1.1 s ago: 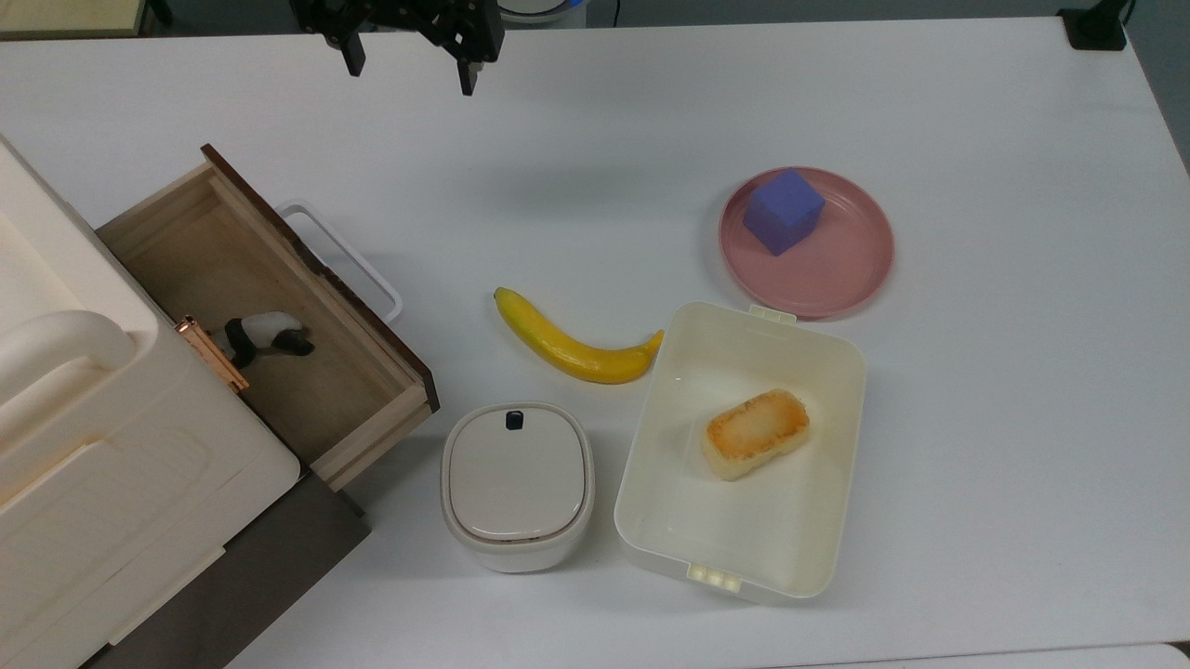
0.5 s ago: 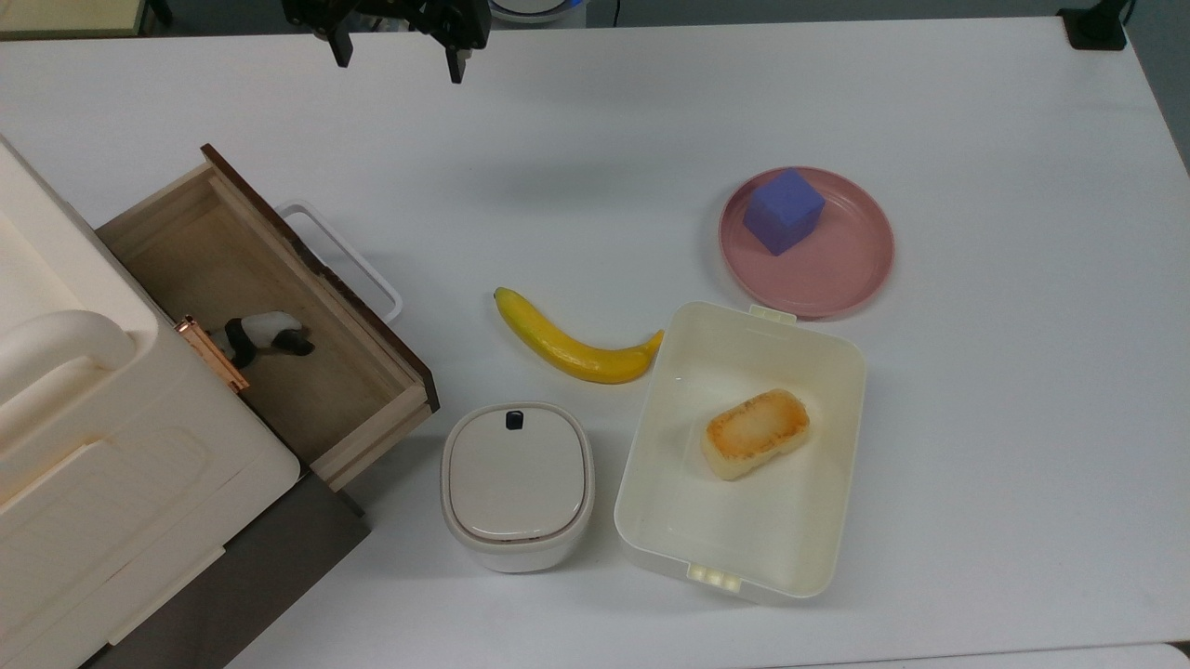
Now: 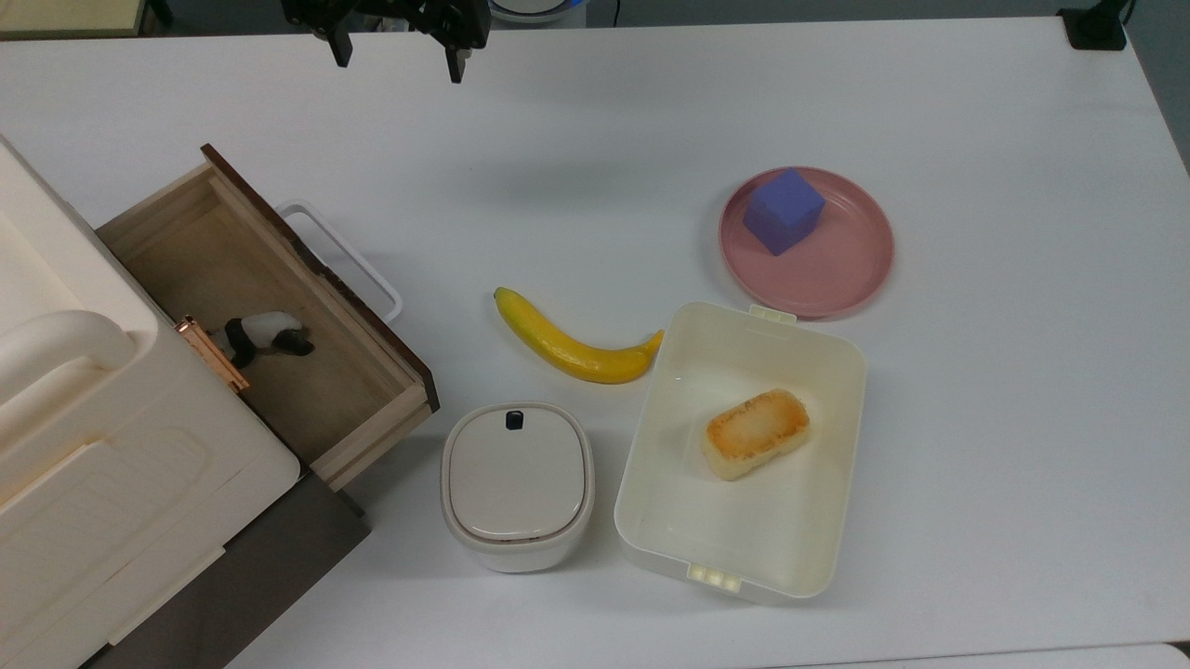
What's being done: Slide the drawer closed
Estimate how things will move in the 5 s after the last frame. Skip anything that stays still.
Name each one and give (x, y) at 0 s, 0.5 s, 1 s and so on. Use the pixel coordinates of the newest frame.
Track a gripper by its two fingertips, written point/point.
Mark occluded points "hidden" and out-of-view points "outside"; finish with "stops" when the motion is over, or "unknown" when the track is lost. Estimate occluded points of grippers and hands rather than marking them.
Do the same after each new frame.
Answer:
wooden drawer with white handle: (266, 316) (266, 316) (266, 316) (266, 316) (266, 316) (252, 325) (202, 359) (164, 388) (149, 400) stops
black and white toy panda: (262, 338) (262, 338) (262, 338) (262, 338) (262, 338) (249, 346) (221, 364) hidden hidden hidden hidden
gripper: (353, 65)/(454, 79) (364, 70)/(459, 82) (414, 87)/(443, 91) (401, 106)/(418, 114) (386, 203)/(399, 214) (366, 261)/(378, 272) (299, 288)/(313, 301) (240, 305)/(253, 319) (230, 299)/(247, 316) (345, 213)/(387, 228) (335, 78)/(436, 86)

